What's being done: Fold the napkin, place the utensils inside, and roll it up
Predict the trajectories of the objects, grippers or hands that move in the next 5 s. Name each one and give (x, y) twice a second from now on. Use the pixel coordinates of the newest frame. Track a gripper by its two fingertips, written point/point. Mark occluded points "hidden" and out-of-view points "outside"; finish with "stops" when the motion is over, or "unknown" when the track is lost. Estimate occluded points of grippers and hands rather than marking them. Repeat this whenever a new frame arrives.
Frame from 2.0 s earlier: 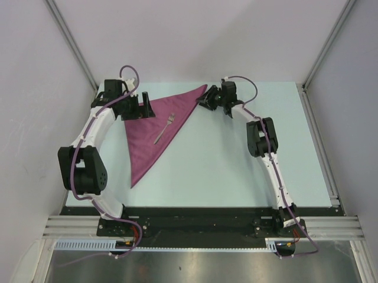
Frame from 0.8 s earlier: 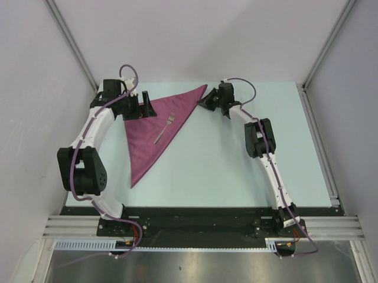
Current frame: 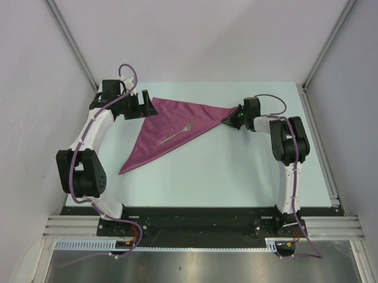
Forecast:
maroon cloth napkin: (174, 127) (190, 130) (193, 130) (193, 130) (193, 130) (193, 130) (193, 130) (192, 129) (187, 129) stops
silver fork: (179, 133) (195, 136) stops
robot's right gripper: (224, 122)/(224, 122) (244, 135)/(247, 139) (265, 136)/(269, 143) (264, 131)/(266, 136) (265, 128)/(266, 133) (265, 128)/(266, 131) (265, 129)/(266, 130) (258, 124)/(258, 124) (208, 109)/(208, 109) (188, 125)/(188, 125) (184, 129)/(184, 129)

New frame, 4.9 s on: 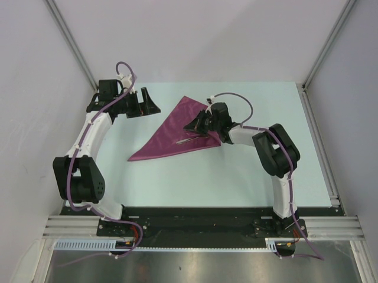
robot's left gripper: (146, 113)/(160, 111) (146, 113)/(160, 111) (145, 114)/(159, 111) (141, 127)/(156, 123) (132, 143)/(147, 135) (123, 163)/(132, 150) (126, 165)/(130, 155) (128, 163)/(130, 157) (128, 161)/(129, 159) (129, 153)/(129, 153) (182, 119)/(182, 119)
robot's right gripper: (184, 128)/(184, 128) (181, 136)/(181, 136) (175, 136)/(183, 140) (195, 125)/(203, 128) (200, 140)/(207, 143) (204, 129)/(210, 132) (211, 119)/(217, 122) (213, 120)/(219, 123) (214, 121)/(220, 124) (217, 120)/(223, 124) (221, 122)/(227, 126)

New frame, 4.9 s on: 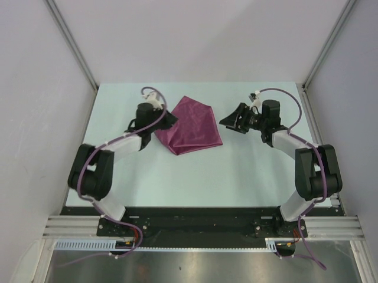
maroon cloth napkin: (190, 127) (193, 126) (194, 126) (195, 126) (195, 126) (195, 126) (195, 126) (195, 126) (197, 128) (203, 134) (209, 141)
robot's left gripper: (177, 119)/(177, 119) (211, 134)/(211, 134) (217, 141)/(217, 141) (221, 141)/(221, 141) (220, 138)/(220, 138) (214, 135)/(227, 142) (182, 134)/(197, 136) (165, 133)/(181, 133) (160, 137)/(175, 135) (163, 154)/(176, 150) (176, 165)/(184, 161)
robot's right gripper: (220, 122)/(226, 126) (229, 121)/(235, 125) (230, 122)/(236, 126) (230, 122)/(236, 126) (230, 123)/(236, 127) (228, 131)/(235, 136) (220, 135)/(226, 141) (218, 137)/(222, 140) (220, 142)/(220, 142) (224, 157)/(224, 157) (231, 172)/(231, 172)

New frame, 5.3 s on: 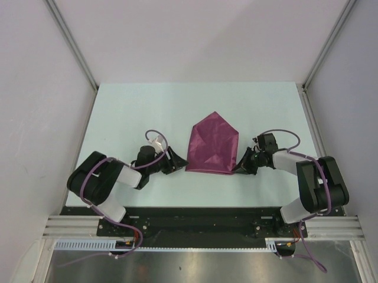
robot's left gripper: (182, 166)/(188, 163) (187, 168)/(192, 165) (185, 170)/(191, 167) (187, 170)/(189, 169) (189, 169)/(189, 169) (189, 168)/(189, 168) (186, 169)/(186, 169) (186, 168)/(186, 168) (185, 167)/(185, 167) (183, 165)/(188, 163) (168, 162)/(178, 159)
robot's right gripper: (233, 171)/(233, 171) (232, 172)/(232, 172) (232, 172)/(232, 172) (232, 172)/(232, 172) (232, 172)/(232, 172) (227, 156)/(238, 157) (199, 173)/(209, 164) (189, 177)/(197, 166) (195, 171)/(204, 163) (200, 168)/(200, 168) (196, 166)/(196, 166)

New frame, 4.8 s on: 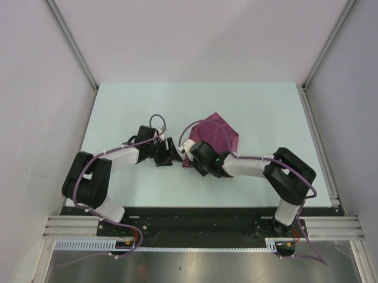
maroon cloth napkin: (212, 146) (211, 149) (211, 149) (211, 149) (211, 149) (211, 149) (211, 149) (211, 149) (211, 149) (211, 149) (210, 156)
robot's left gripper: (173, 164)/(182, 161) (173, 156)/(184, 157) (179, 156)/(191, 162) (182, 157)/(192, 163) (185, 158)/(192, 162) (187, 161)/(187, 161) (187, 160)/(187, 160) (187, 160)/(187, 160) (187, 160)/(187, 160) (185, 159)/(187, 160) (175, 152)/(185, 154)
robot's right gripper: (199, 167)/(199, 167) (195, 169)/(195, 169) (196, 169)/(196, 169) (196, 168)/(196, 168) (196, 168)/(196, 168) (195, 167)/(197, 168) (207, 164)/(215, 160) (207, 171)/(216, 162) (208, 176)/(215, 167) (209, 173)/(209, 173) (203, 182)/(203, 182)

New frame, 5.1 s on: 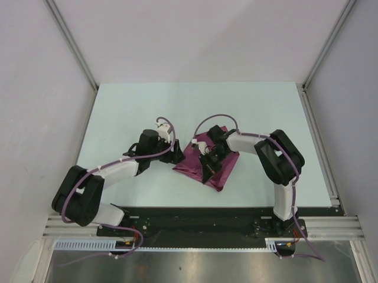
robot's left gripper: (173, 153)/(185, 156) (171, 161)/(184, 165) (174, 161)/(184, 163) (179, 160)/(184, 162) (183, 161)/(183, 161) stops
robot's right gripper: (204, 182)/(204, 182) (206, 179)/(206, 179) (206, 180)/(206, 180) (206, 180)/(206, 180) (207, 177)/(208, 178) (204, 165)/(208, 163) (211, 184)/(215, 183) (217, 185)/(221, 185) (217, 178)/(222, 178) (197, 170)/(204, 163) (196, 174)/(202, 166)

